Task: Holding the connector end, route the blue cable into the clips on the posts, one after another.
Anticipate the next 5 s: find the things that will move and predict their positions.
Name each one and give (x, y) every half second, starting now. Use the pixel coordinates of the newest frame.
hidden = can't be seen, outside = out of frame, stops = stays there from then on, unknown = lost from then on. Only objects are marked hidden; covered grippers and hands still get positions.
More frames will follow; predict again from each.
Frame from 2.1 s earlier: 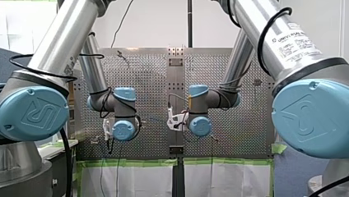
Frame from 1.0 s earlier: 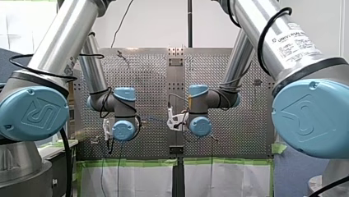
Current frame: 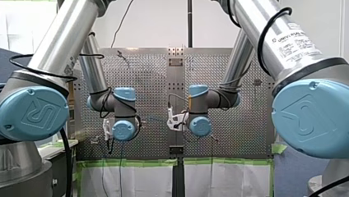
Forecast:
blue cable: (121, 152) (121, 152) (121, 152) (121, 152) (120, 153) (119, 154) (117, 157) (116, 157) (117, 156) (117, 150) (112, 144)
robot's left gripper: (137, 120) (137, 120) (137, 120) (137, 120) (137, 120) (136, 124) (136, 126) (136, 126) (136, 127) (132, 120) (128, 108)
robot's right gripper: (186, 117) (186, 117) (186, 117) (186, 117) (186, 117) (182, 123) (182, 135) (182, 135) (180, 133) (173, 108) (170, 93)

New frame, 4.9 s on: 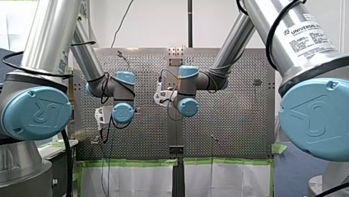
blue cable: (111, 146) (113, 138) (111, 130) (103, 121) (107, 118) (101, 116) (94, 113) (92, 114) (97, 114) stops
robot's left gripper: (127, 111) (129, 92) (125, 77) (120, 60) (121, 59) (115, 55) (111, 51) (111, 51) (112, 52) (111, 52) (111, 55)
robot's right gripper: (171, 94) (166, 87) (161, 79) (157, 68) (151, 63) (149, 52) (147, 50) (148, 53) (147, 50) stops

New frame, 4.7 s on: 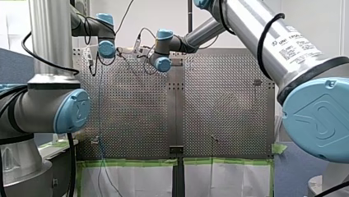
blue cable: (99, 114) (98, 115) (97, 115) (99, 116) (101, 117) (96, 117) (92, 118) (97, 118) (104, 118) (108, 117) (110, 117)
robot's left gripper: (111, 51) (112, 56) (111, 55) (111, 57) (111, 60) (112, 59) (111, 62) (110, 65) stops
robot's right gripper: (143, 51) (146, 50) (149, 51) (152, 52) (156, 52) (157, 54) (158, 55) (159, 56) (160, 56) stops

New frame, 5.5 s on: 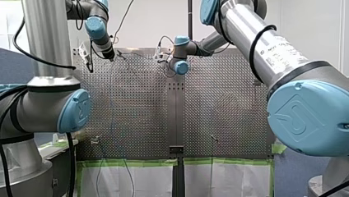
robot's left gripper: (111, 55) (115, 53) (121, 54) (119, 53) (119, 50) (124, 52) (133, 46) (134, 54) stops

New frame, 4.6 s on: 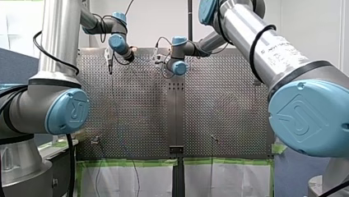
blue cable: (118, 115) (117, 115) (116, 115) (116, 115) (116, 115) (116, 115) (117, 115) (114, 115) (111, 114) (108, 112) (107, 106)
robot's left gripper: (132, 57) (131, 54) (131, 53) (130, 53) (130, 52) (131, 52) (132, 53) (138, 66) (144, 73) (150, 84) (155, 91)
robot's right gripper: (160, 59) (160, 60) (160, 60) (161, 61) (161, 61) (161, 61) (161, 62) (166, 71) (168, 80) (171, 88) (177, 98)

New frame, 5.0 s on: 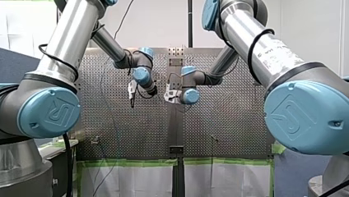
blue cable: (107, 106) (106, 100) (105, 94) (105, 92) (105, 91) (104, 89) (110, 87) (121, 87) (125, 88) (129, 89) (132, 90)
robot's left gripper: (155, 91) (162, 103) (164, 113) (169, 117) (173, 128) (176, 139) (181, 144) (186, 156) (196, 149) (199, 144) (202, 147)
robot's right gripper: (177, 98) (182, 110) (187, 116) (188, 127) (193, 134) (200, 140) (208, 145) (219, 157) (228, 154) (235, 151) (234, 150)

